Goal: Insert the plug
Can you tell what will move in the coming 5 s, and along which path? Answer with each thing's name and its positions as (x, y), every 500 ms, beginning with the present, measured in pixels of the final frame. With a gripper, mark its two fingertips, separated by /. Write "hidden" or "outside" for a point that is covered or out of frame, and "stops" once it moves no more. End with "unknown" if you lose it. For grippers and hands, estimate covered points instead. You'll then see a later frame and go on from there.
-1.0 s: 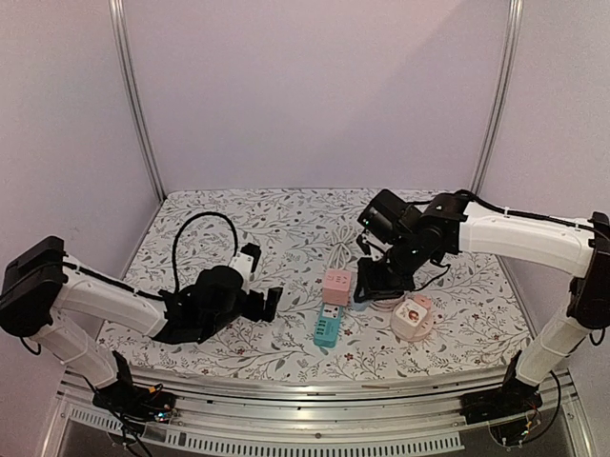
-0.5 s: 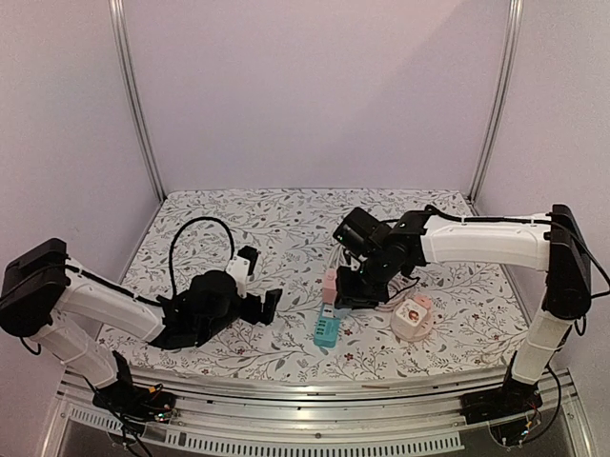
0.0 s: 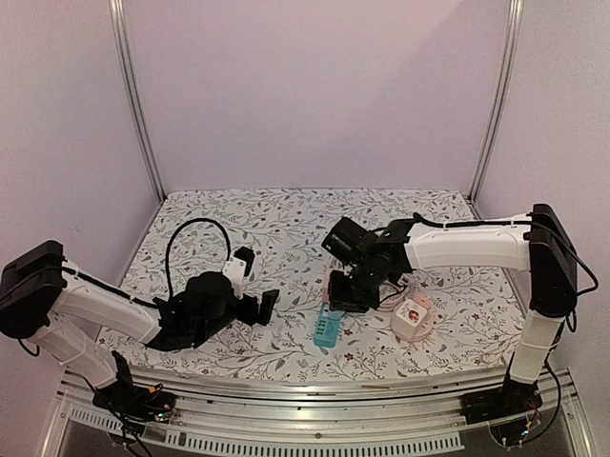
light blue plug: (336, 309) (342, 309) (353, 310) (361, 310) stops
teal power strip: (330, 319) (334, 320) (347, 323) (356, 325) stops
pink cube adapter: (336, 287) (340, 287) (348, 289) (353, 290) hidden hidden hidden hidden hidden (353, 290) (353, 290)
robot's left gripper: (242, 277)/(278, 292) (242, 276)/(278, 290) (241, 278)/(276, 292) (240, 277)/(275, 291) (237, 276)/(272, 290) (236, 276)/(271, 290) (236, 278)/(271, 292) (236, 276)/(271, 290) (235, 274)/(270, 287) (226, 260)/(263, 271) (173, 230)/(214, 232)
robot's right gripper: (332, 307)/(343, 309) (336, 306)/(347, 307) (351, 310)/(362, 311) (357, 313)/(369, 311) (354, 316)/(366, 313) (354, 316)/(366, 313) (355, 316)/(366, 314) (353, 316)/(367, 313) (348, 309)/(376, 301) (365, 260)/(406, 250) (404, 225)/(445, 222)

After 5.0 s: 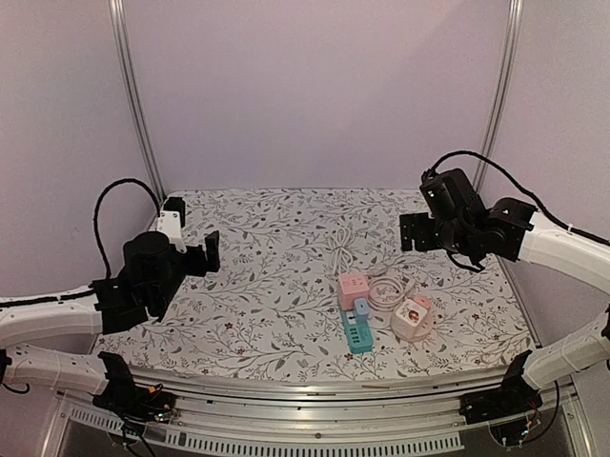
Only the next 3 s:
robot's left gripper: (177, 231)/(218, 234) (146, 231)/(185, 237) (146, 240)/(181, 243) (149, 237)/(182, 239) (145, 237)/(178, 236) stops
robot's right gripper: (402, 228)/(443, 224) (411, 215)/(450, 216) (418, 226)/(453, 224) (446, 235)/(481, 230) (454, 239)/(488, 236) (458, 237)/(490, 236) (458, 235)/(489, 235)

